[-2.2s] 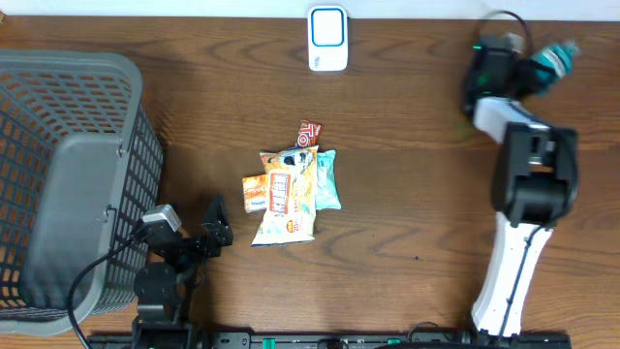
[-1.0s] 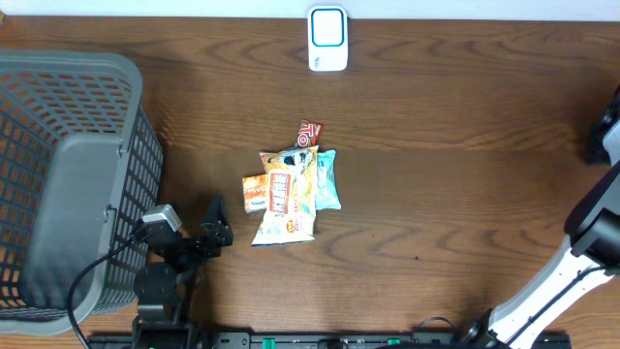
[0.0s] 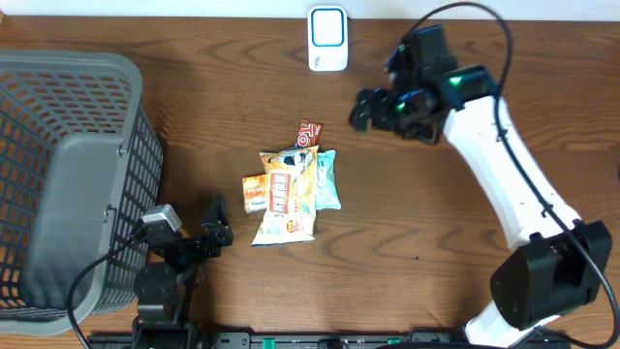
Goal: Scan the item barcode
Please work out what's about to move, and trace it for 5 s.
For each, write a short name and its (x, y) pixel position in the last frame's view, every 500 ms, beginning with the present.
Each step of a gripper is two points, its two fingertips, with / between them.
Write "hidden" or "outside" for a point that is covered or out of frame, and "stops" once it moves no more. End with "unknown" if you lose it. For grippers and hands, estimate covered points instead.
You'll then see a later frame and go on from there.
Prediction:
small orange packet: (257, 193) (257, 193) (257, 193) (257, 193) (257, 193) (257, 193) (257, 193) (257, 193) (255, 194) (249, 195) (242, 197)
robot's right gripper: (349, 120)/(394, 127) (345, 160)/(392, 163) (364, 166)/(416, 167) (396, 202)/(451, 207) (382, 220)/(432, 226) (363, 222)/(411, 228) (348, 221)/(396, 225) (324, 203)/(367, 205) (280, 180)/(315, 182) (257, 207)/(293, 205) (285, 206)/(286, 206)

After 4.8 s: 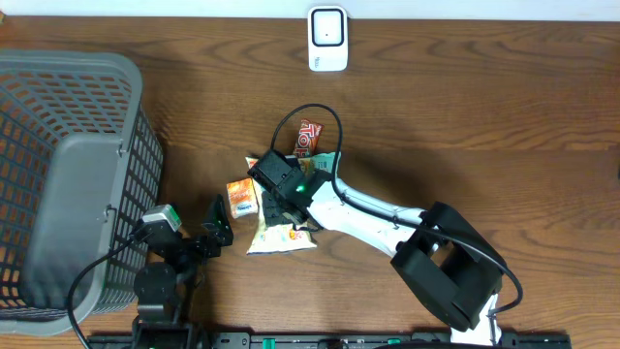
yellow snack bag: (281, 205) (316, 194) (344, 172) (370, 149) (378, 141) (384, 109) (382, 45) (340, 24) (338, 15) (388, 15) (509, 37)
robot's right gripper: (273, 212)/(290, 210) (312, 200)/(312, 200) (336, 171)/(336, 171) (364, 147)/(364, 147) (375, 139)/(375, 139) (388, 128)/(388, 128) (372, 36)/(372, 36) (345, 5)/(345, 6) (334, 1)/(334, 1) (362, 9)/(362, 9) (519, 36)/(519, 36)

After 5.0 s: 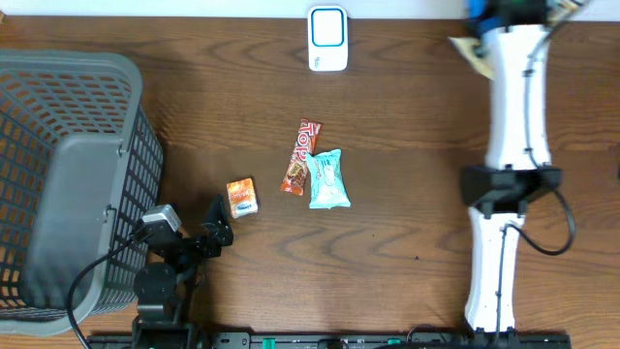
yellow snack bag: (509, 37) (587, 80) (614, 99) (607, 133) (608, 142) stops
robot's right gripper: (519, 36)/(519, 36) (605, 72)/(605, 72) outside (616, 142)/(618, 143) (598, 135)/outside outside outside (447, 23)/(506, 29) (330, 116)/(376, 112) (292, 138)/(338, 133) (301, 156)/(338, 151)

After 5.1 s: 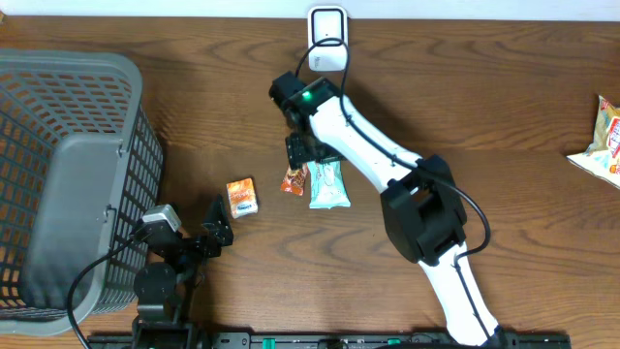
light teal wipes packet: (327, 179) (332, 179) (339, 181) (325, 187) (312, 184) (314, 176) (321, 173) (327, 170) (338, 164) (372, 143) (405, 122)
robot's right gripper: (302, 163)/(339, 157) (317, 180)/(342, 172) (349, 181)/(349, 181) (318, 194)/(319, 193) (301, 182)/(301, 183) (307, 169)/(308, 169) (314, 168)/(314, 168) (320, 172)/(320, 172) (324, 154)/(324, 154) (375, 149)/(375, 149) (416, 123)/(417, 123)

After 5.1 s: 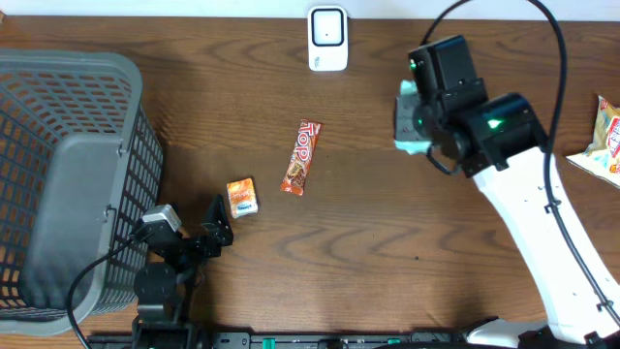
light teal wipes packet: (412, 117) (377, 64) (342, 27) (333, 24) (405, 30) (520, 91) (564, 127) stops
robot's right gripper: (411, 111)/(412, 111) (363, 61)/(364, 61) (331, 27)/(332, 27) (325, 6)/(326, 6) (386, 46)/(386, 46) (552, 84)/(553, 85) (568, 104)/(616, 117) (410, 56)/(458, 72) (286, 140)/(320, 136) (282, 146)/(309, 143) (285, 150)/(310, 148)

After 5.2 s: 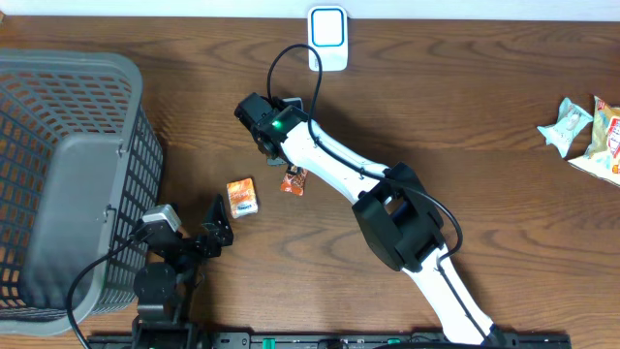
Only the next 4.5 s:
red candy bar: (301, 157) (314, 158) (326, 158) (338, 159) (336, 185) (334, 184) (336, 187) (336, 185) (335, 192) (334, 200)
robot's right gripper: (286, 151)/(310, 148) (288, 153)/(311, 150) (310, 156)/(322, 155) (338, 159)/(338, 159) (332, 185)/(332, 185) (323, 180)/(323, 180) (337, 168)/(343, 165) (328, 148)/(328, 148) (325, 172)/(325, 172) (311, 185)/(311, 185)

